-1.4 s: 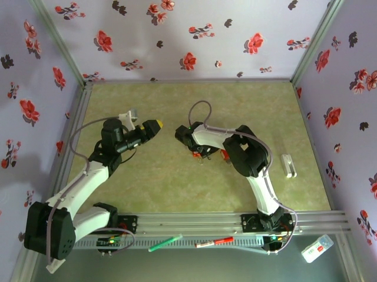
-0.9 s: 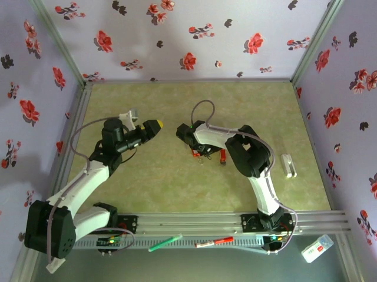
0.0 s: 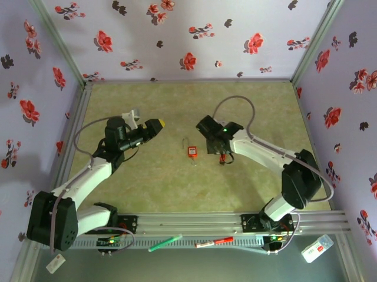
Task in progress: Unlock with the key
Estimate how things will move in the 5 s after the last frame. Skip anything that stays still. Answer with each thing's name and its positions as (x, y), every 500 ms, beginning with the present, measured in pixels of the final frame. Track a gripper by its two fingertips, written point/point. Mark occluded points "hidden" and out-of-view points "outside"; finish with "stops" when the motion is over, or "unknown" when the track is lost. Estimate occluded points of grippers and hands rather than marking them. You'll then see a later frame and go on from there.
red padlock with key: (223, 155) (223, 155) (222, 155) (219, 155) (216, 158) (220, 159) (224, 158) stops
robot's left gripper: (157, 128)/(164, 123) (158, 128)/(164, 123) (157, 130)/(164, 125) (157, 133)/(163, 128) (156, 134)/(162, 129) (155, 135)/(162, 131) (154, 137)/(161, 133) (153, 138)/(161, 134) (152, 139)/(160, 136) (151, 138)/(160, 134) (149, 138)/(158, 134)
robot's right gripper: (214, 147)/(225, 146) (219, 158)/(227, 157) (222, 155)/(227, 155) (214, 152)/(218, 152) (210, 162)/(214, 162) (220, 162)/(224, 161) (227, 160)/(230, 158) (225, 161)/(229, 157) (216, 161)/(226, 155) (222, 158)/(240, 156) (220, 162)/(235, 158)

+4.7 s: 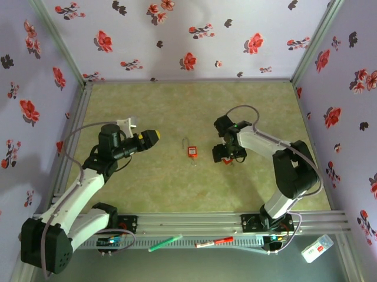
red padlock with key: (226, 158) (226, 157) (225, 153) (222, 148) (211, 148) (214, 152) (215, 149) stops
robot's left gripper: (150, 137)/(159, 133) (149, 138)/(158, 135) (149, 138)/(158, 134) (151, 135)/(159, 131) (152, 136)/(161, 132) (152, 138)/(161, 134) (152, 138)/(161, 134) (148, 138)/(157, 134) (95, 132)/(113, 123) (100, 147)/(119, 142) (103, 130)/(123, 128)
robot's right gripper: (219, 159)/(236, 156) (221, 162)/(232, 159) (227, 158)/(232, 156) (225, 148)/(231, 145) (211, 154)/(217, 151) (212, 157)/(218, 155) (214, 150)/(220, 149) (210, 146)/(226, 145) (260, 132)/(282, 138) (266, 137)/(286, 143) (259, 134)/(279, 139)

